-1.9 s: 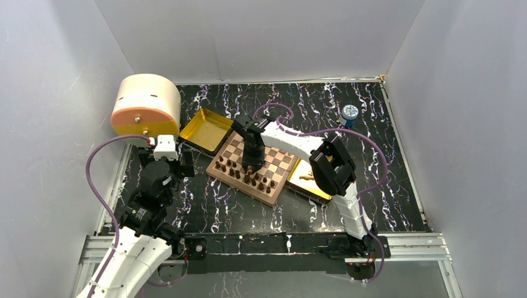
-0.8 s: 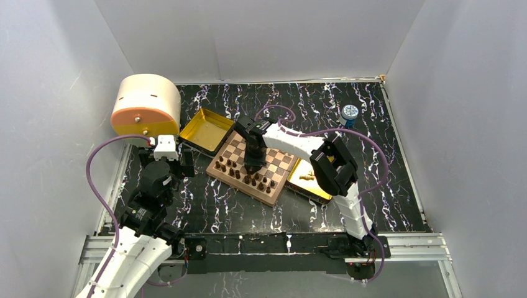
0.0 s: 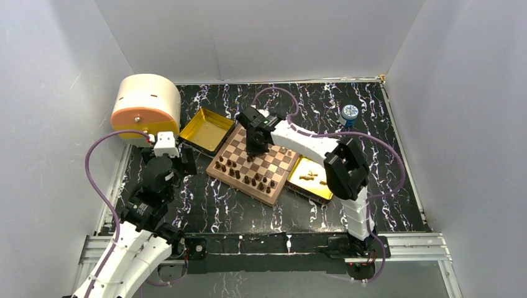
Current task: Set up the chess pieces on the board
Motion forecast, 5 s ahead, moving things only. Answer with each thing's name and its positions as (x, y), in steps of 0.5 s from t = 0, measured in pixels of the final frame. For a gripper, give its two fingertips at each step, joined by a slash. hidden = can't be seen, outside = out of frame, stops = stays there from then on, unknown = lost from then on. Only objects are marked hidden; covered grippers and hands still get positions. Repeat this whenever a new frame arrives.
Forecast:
robot's left gripper: (164, 155)/(191, 153) (206, 144)/(220, 141) (210, 145)/(223, 142) (201, 146)/(215, 143) (199, 146)/(213, 143) (197, 146)/(212, 143) (190, 151)/(209, 149) (176, 154)/(202, 153) (172, 153)/(198, 152) stops
robot's right gripper: (252, 155)/(254, 155) (256, 147)/(258, 146) (257, 149)/(258, 147) (259, 154)/(260, 152) (258, 156)/(259, 155) (258, 161)/(262, 158) (257, 155)/(262, 151) (258, 157)/(262, 154) (259, 160)/(262, 158) (258, 162)/(260, 160) (253, 166)/(254, 164)

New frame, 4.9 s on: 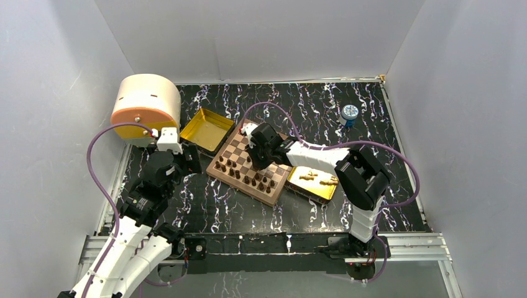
dark chess pawn: (249, 159) (249, 167) (249, 172) stops
robot's right gripper: (254, 165)/(256, 164) (249, 168)/(250, 167) (248, 172)/(250, 170) (250, 171)/(252, 170) (250, 171)/(252, 170) (249, 171)/(251, 169) (249, 171)/(251, 170) (249, 173)/(251, 171) (248, 167)/(251, 165) (247, 162)/(252, 158) (247, 157)/(251, 153)

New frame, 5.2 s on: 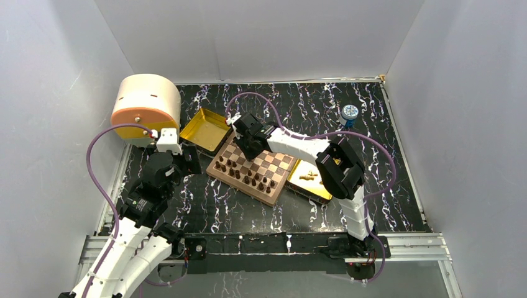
robot's right gripper: (247, 157)/(249, 156) (243, 162)/(245, 161) (241, 167)/(243, 166) (242, 169)/(245, 166) (242, 169)/(247, 165) (245, 169)/(249, 167) (248, 169)/(250, 167) (247, 170)/(251, 167) (256, 153)/(262, 149) (316, 151)/(322, 151) (318, 162)/(323, 166)

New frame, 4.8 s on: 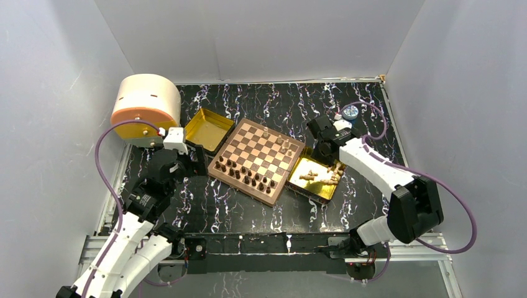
light chess pawn: (322, 176) (322, 176) (322, 176) (322, 176) (322, 176) (326, 170) (323, 159) (306, 151) (290, 144) (275, 139) (273, 144)
robot's left gripper: (179, 155)/(206, 156) (179, 155)/(205, 155) (178, 155)/(205, 155) (178, 155)/(204, 155) (178, 155)/(204, 155) (180, 155)/(204, 155) (204, 151)/(222, 150) (241, 141)/(255, 141) (263, 140)/(276, 143) (270, 140)/(278, 142) (272, 147)/(274, 148)
robot's right gripper: (318, 159)/(324, 162) (317, 166)/(322, 171) (318, 170)/(321, 175) (319, 173)/(321, 175) (319, 173)/(320, 175) (323, 167)/(324, 169) (317, 146)/(318, 147) (288, 141)/(290, 142) (279, 138)/(280, 140) (278, 136)/(279, 138) (276, 141)/(277, 142)

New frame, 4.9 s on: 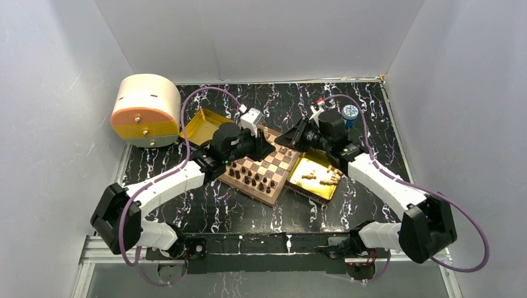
robot's left gripper: (272, 145)/(274, 146) (274, 154)/(275, 156) (266, 150)/(278, 163) (233, 141)/(252, 148) (193, 149)/(218, 152) (187, 148)/(213, 151) stops
robot's right gripper: (276, 140)/(277, 141) (275, 147)/(276, 147) (276, 151)/(277, 151) (280, 139)/(282, 138) (272, 140)/(273, 140) (274, 145)/(275, 144) stops

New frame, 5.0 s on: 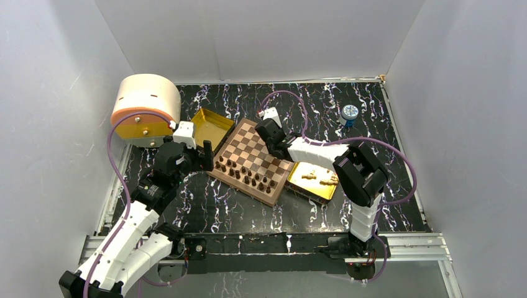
robot's left gripper: (187, 149)/(213, 152) (187, 149)/(213, 152) (187, 149)/(213, 152) (186, 149)/(212, 152) (199, 154)/(217, 156) (219, 158)/(232, 160) (222, 153)/(235, 158) (218, 152)/(231, 158) stops
robot's right gripper: (276, 144)/(278, 144) (275, 144)/(277, 143) (273, 144)/(278, 143) (274, 139)/(279, 138) (286, 155)/(290, 155) (294, 164)/(298, 163) (316, 168)/(320, 169) (316, 174)/(321, 175) (312, 175)/(317, 178) (308, 171)/(313, 173) (307, 173)/(315, 175)

